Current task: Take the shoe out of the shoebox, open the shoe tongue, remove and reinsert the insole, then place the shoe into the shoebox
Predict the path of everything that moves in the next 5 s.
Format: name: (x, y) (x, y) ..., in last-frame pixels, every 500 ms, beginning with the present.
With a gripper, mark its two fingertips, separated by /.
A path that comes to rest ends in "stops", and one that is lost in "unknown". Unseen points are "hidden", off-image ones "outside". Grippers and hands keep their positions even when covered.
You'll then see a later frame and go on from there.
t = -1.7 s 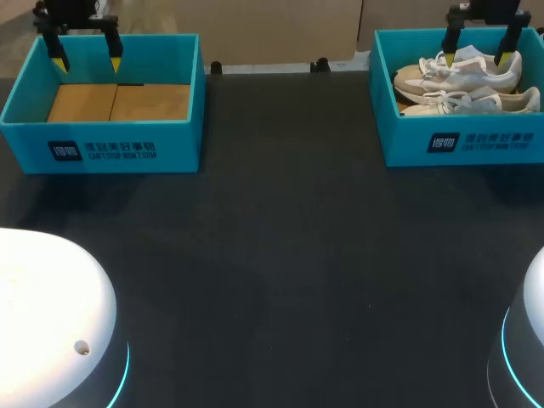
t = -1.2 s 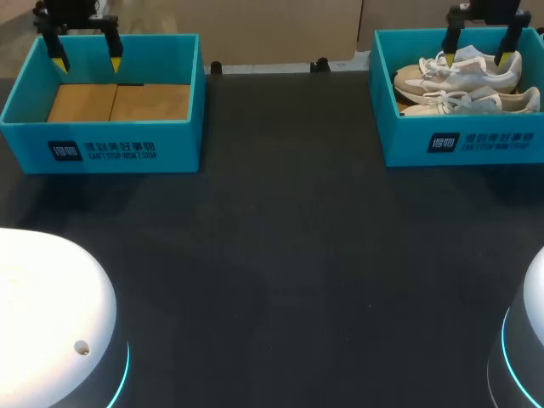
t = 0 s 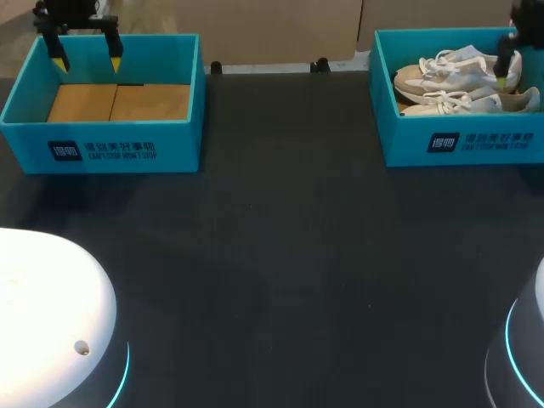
white sneaker: (470, 110) (470, 110) (470, 110) (470, 110) (470, 110) (470, 110) (470, 110) (470, 107) (475, 93) (484, 71) (489, 45)
robot's right gripper: (503, 87)/(542, 82) (507, 95)/outside (512, 102)/outside (517, 108)/outside (515, 113)/outside (515, 119)/(542, 117) (519, 125)/(537, 124) (524, 120)/(530, 120) (540, 99)/outside outside outside

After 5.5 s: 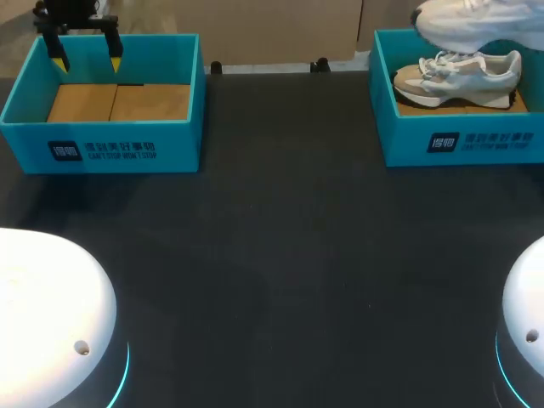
white sneaker: (491, 20) (456, 42) (438, 60) (408, 111) (375, 170) (342, 211) (310, 248) (288, 261) (271, 284) (262, 294) (256, 298)
robot's right gripper: outside (542, 44)/outside (523, 62)/(532, 62) (512, 79)/(522, 79) (461, 168)/(470, 168) (462, 180)/(472, 181) (403, 232)/(411, 232) (377, 245)/(386, 245) (356, 267)/(364, 267) (340, 278)/(348, 278) (338, 282)/(345, 282)

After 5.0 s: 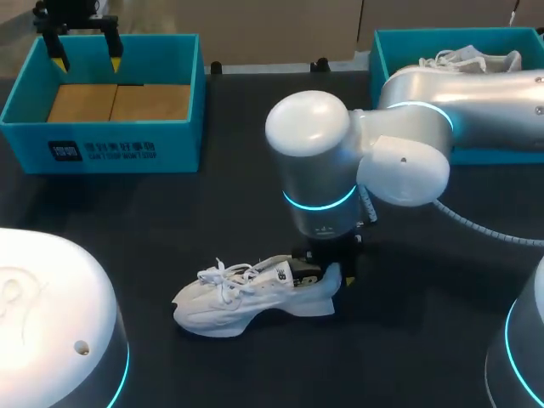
robot's right gripper: (338, 282)/(345, 282) (320, 278)/(354, 278) (309, 253)/(360, 248) (337, 246)/(382, 234) (353, 249)/(385, 228) (380, 270)/(388, 240) (391, 278)/(381, 239) (408, 289)/(399, 251) (407, 295)/(398, 257) (376, 294)/(369, 256) (354, 296)/(344, 258)

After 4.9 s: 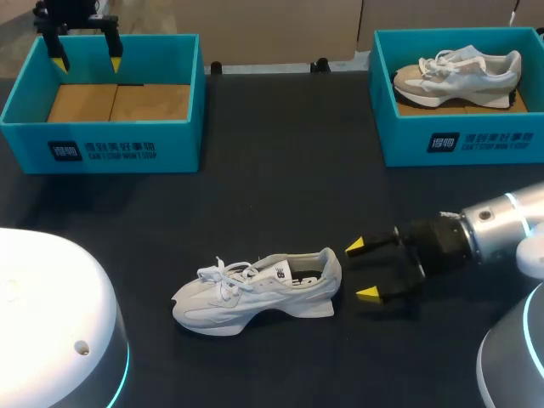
robot's left gripper: (70, 69)/(114, 69) (70, 69)/(114, 69) (70, 69)/(114, 69) (70, 69)/(114, 69) (70, 69)/(114, 69) (70, 69)/(114, 69) (71, 69)/(115, 69) (105, 103)/(152, 102) (113, 114)/(160, 114) (142, 154)/(193, 155) (162, 171)/(214, 171)
robot's right gripper: (358, 295)/(349, 257) (338, 300)/(327, 262) (328, 302)/(317, 263) (319, 302)/(308, 264) (311, 307)/(300, 268) (307, 305)/(299, 272) (307, 307)/(299, 273) (307, 307)/(298, 273) (307, 307)/(298, 274) (307, 307)/(298, 274) (308, 306)/(303, 272)

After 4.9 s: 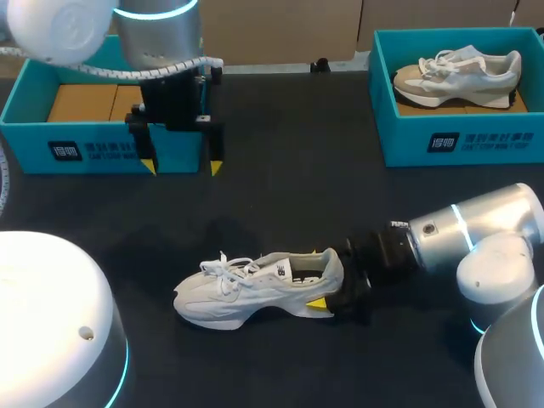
robot's left gripper: (159, 169)/(210, 170) (175, 176)/(226, 178) (190, 201)/(242, 206) (211, 218)/(263, 224) (235, 246)/(286, 255) (253, 260)/(301, 270) (246, 268)/(291, 279) (253, 270)/(273, 275) (256, 267)/(258, 267) (223, 256)/(225, 256) (186, 268)/(188, 268)

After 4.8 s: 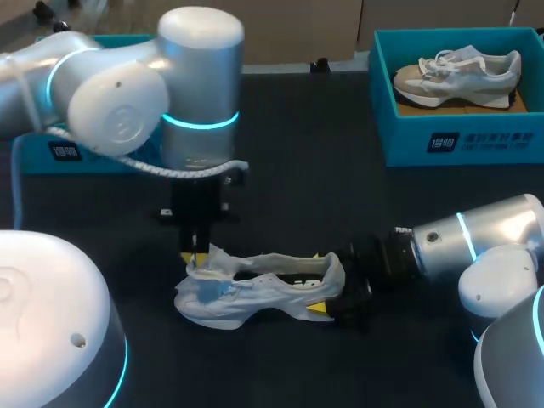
robot's left gripper: (195, 261)/(197, 261) (182, 282)/(187, 281) (164, 263)/(205, 259) (170, 231)/(216, 236) (212, 214)/(223, 221) (230, 214)/(230, 214) (252, 227)/(252, 228) (267, 252)/(266, 253) (277, 259)/(277, 260) (288, 273)/(287, 274) (290, 284)/(290, 285)

